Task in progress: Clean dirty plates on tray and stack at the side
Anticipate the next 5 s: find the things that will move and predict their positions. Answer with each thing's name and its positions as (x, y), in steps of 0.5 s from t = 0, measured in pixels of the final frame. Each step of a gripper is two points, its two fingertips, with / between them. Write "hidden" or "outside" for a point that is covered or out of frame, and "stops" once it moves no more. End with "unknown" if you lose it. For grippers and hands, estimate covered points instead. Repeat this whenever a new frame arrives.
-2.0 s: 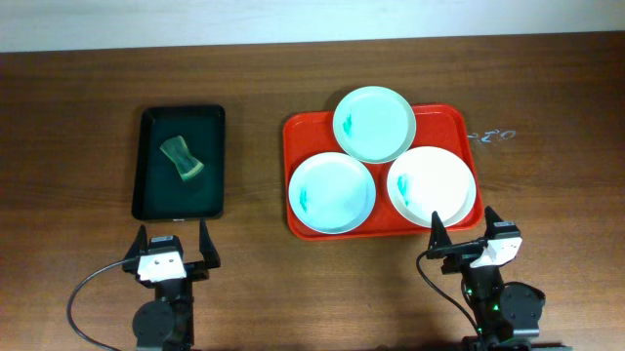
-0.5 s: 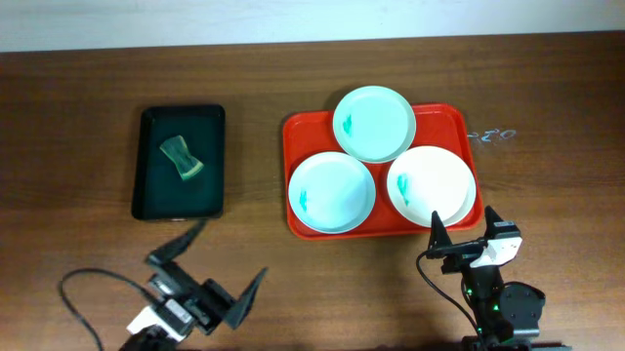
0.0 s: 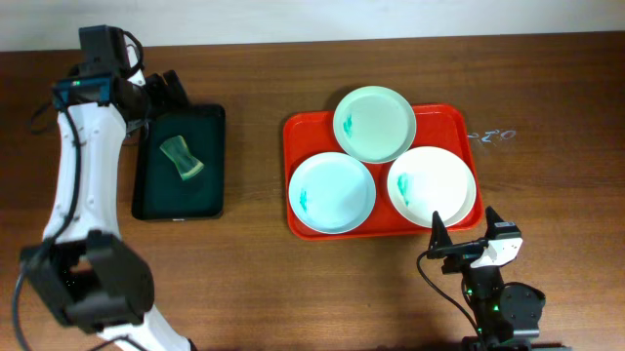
green and yellow sponge: (182, 158) (182, 158) (185, 159) (183, 161) (178, 163) (170, 151) (161, 136) (179, 157) (295, 188) (336, 199) (326, 194)
robot's left gripper: (141, 119)/(184, 96) (167, 160)/(185, 148) (190, 165)/(196, 161) (196, 171)/(196, 171) (164, 173)/(195, 154) (158, 173)/(196, 155) (156, 124)/(156, 124) (172, 118)/(172, 118) (325, 162)/(325, 162) (321, 194)/(346, 189) (195, 185)/(244, 167)
robot's right gripper: (435, 214)/(484, 209) (435, 214)/(484, 209) (435, 214)/(484, 210) (435, 214)/(484, 209) (435, 214)/(484, 209) (435, 214)/(484, 210) (435, 214)/(484, 209) (435, 214)/(484, 209) (435, 214)/(484, 209) (435, 214)/(484, 209) (420, 218)/(462, 203)

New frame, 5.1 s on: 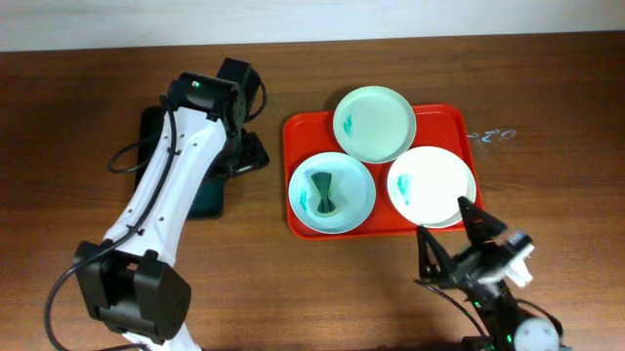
green and yellow sponge: (324, 193) (324, 193) (324, 193) (324, 193) (326, 197) (327, 198) (311, 201) (326, 199) (305, 168) (210, 163) (218, 163)
light blue plate: (332, 193) (332, 193) (332, 193) (332, 193) (333, 193) (333, 193) (333, 193) (333, 194) (342, 183) (359, 161) (347, 167)
robot's left gripper: (200, 187)/(249, 169) (205, 195)/(254, 177) (208, 193)/(256, 174) (232, 178)/(270, 166) (317, 189)/(338, 184) (320, 189)/(336, 186) (315, 197)/(315, 197) (335, 187)/(335, 187) (292, 180)/(292, 180) (187, 155)/(187, 155) (206, 159)/(206, 159)
robot's right gripper: (419, 225)/(457, 199) (498, 163)/(571, 155) (380, 155)/(395, 157) (364, 182)/(375, 180) (371, 187)/(372, 186) (371, 187)/(372, 187) (372, 188)/(373, 188) (372, 189)/(373, 189) (375, 182)/(375, 182) (396, 137)/(396, 137) (373, 147)/(373, 147)

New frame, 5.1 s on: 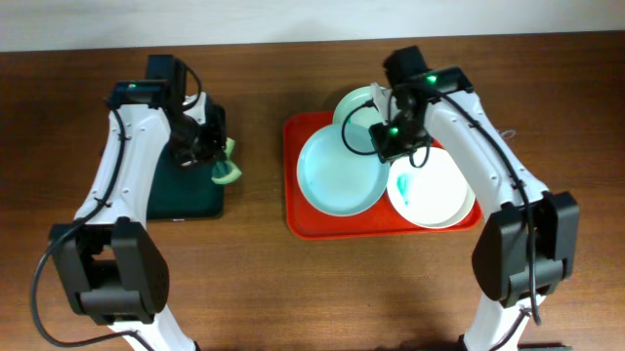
green and yellow sponge: (226, 163) (296, 168) (313, 185) (323, 189) (314, 187) (305, 169) (261, 159) (204, 162) stops
light blue plate: (343, 170) (338, 192) (337, 182) (337, 182) (339, 180) (349, 168) (360, 146) (408, 117) (482, 117) (514, 136) (514, 136)
robot's left gripper: (225, 158)/(225, 158) (303, 161)/(303, 161) (313, 177)/(313, 177) (318, 181)/(325, 180) (297, 181)/(297, 181) (288, 145)/(288, 145) (250, 146)/(250, 146) (201, 157)/(201, 157) stops
robot's right gripper: (382, 157)/(382, 157) (376, 183)/(376, 183) (375, 178)/(375, 178) (375, 178)/(376, 178) (375, 180)/(375, 180) (386, 166)/(386, 166) (400, 126)/(400, 126) (358, 132)/(359, 132) (555, 155)/(555, 156) (457, 89)/(495, 97) (413, 110)/(436, 108)

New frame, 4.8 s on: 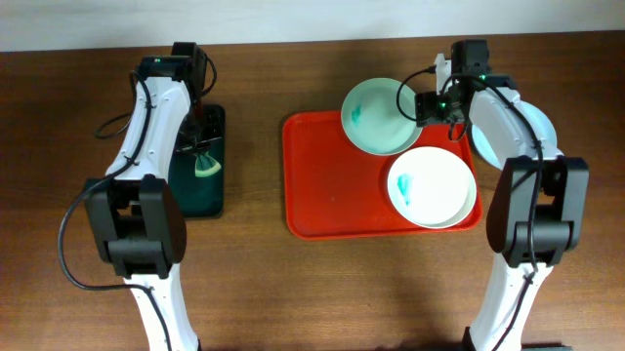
green and yellow sponge: (206, 161) (206, 161) (274, 163) (316, 174) (309, 173) (286, 151) (256, 149) (220, 160) (198, 167) stops
light green plate: (382, 116) (375, 122) (348, 157) (334, 175) (330, 176) (329, 176) (349, 154) (382, 118) (382, 102) (475, 116) (513, 134)
robot's left gripper: (202, 154)/(202, 154) (202, 153)/(202, 153) (259, 152)/(259, 152) (324, 168)/(324, 168) (310, 165)/(310, 165) (288, 170)/(288, 170) (188, 145)/(188, 145) (172, 174)/(211, 155) stops
robot's right gripper: (417, 114)/(449, 111) (413, 114)/(413, 114) (372, 160)/(373, 160) (371, 167)/(371, 167) (368, 168)/(368, 167) (367, 168)/(367, 168) (366, 165)/(366, 165) (402, 111)/(402, 111) (421, 80)/(421, 80) (546, 143)/(546, 143) (529, 135)/(547, 154)

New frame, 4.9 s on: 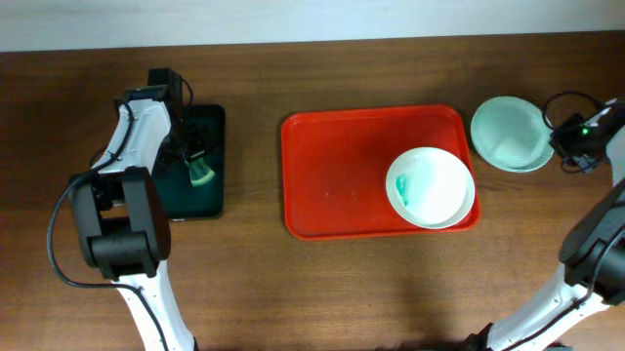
green and yellow sponge: (198, 167) (198, 167) (198, 167) (198, 167) (198, 167) (198, 167) (198, 168) (253, 172) (322, 176) (340, 178) (345, 178)
white plate: (431, 187) (431, 187) (428, 188) (426, 188) (413, 179) (361, 167) (349, 164) (344, 167) (337, 172) (340, 173) (346, 173)
robot's left gripper: (173, 174)/(211, 155) (173, 174)/(211, 155) (173, 174)/(211, 155) (173, 174)/(211, 155) (173, 174)/(211, 155) (173, 171)/(211, 152) (188, 167)/(200, 161) (221, 154)/(221, 154) (341, 161)/(342, 161) (326, 163)/(349, 161) (341, 170)/(361, 170)
robot's right gripper: (548, 142)/(555, 149) (434, 145)/(465, 140) (434, 177)/(465, 170) (443, 202)/(473, 202) (456, 195)/(457, 195) (392, 168)/(393, 168) (388, 168)/(388, 168) (384, 168)/(384, 168) (374, 174)/(375, 174) (375, 171)/(384, 173) (388, 176)/(390, 177)

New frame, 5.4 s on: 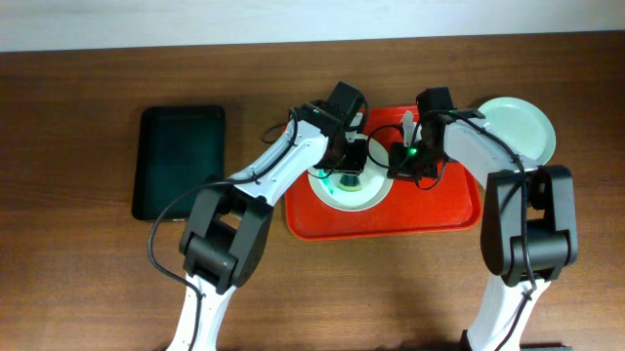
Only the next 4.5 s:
green and yellow sponge: (350, 178) (349, 180) (342, 189) (315, 160) (238, 158) (197, 170) stops
white plate: (351, 173) (351, 175) (350, 175) (348, 177) (349, 181) (361, 167) (377, 141) (365, 129) (451, 127) (520, 126)
robot's left gripper: (350, 168)/(362, 169) (350, 172)/(354, 172) (327, 153)/(327, 153) (304, 175)/(304, 175) (191, 147)/(191, 147) (159, 171)/(199, 154) stops
robot's right gripper: (389, 177)/(390, 177) (389, 177)/(389, 177) (388, 177)/(388, 177) (381, 180)/(382, 180) (386, 180)/(387, 180) (403, 119)/(403, 119) (378, 92)/(379, 92) (408, 117)/(408, 117) (531, 104)/(531, 104) (554, 146)/(567, 157)

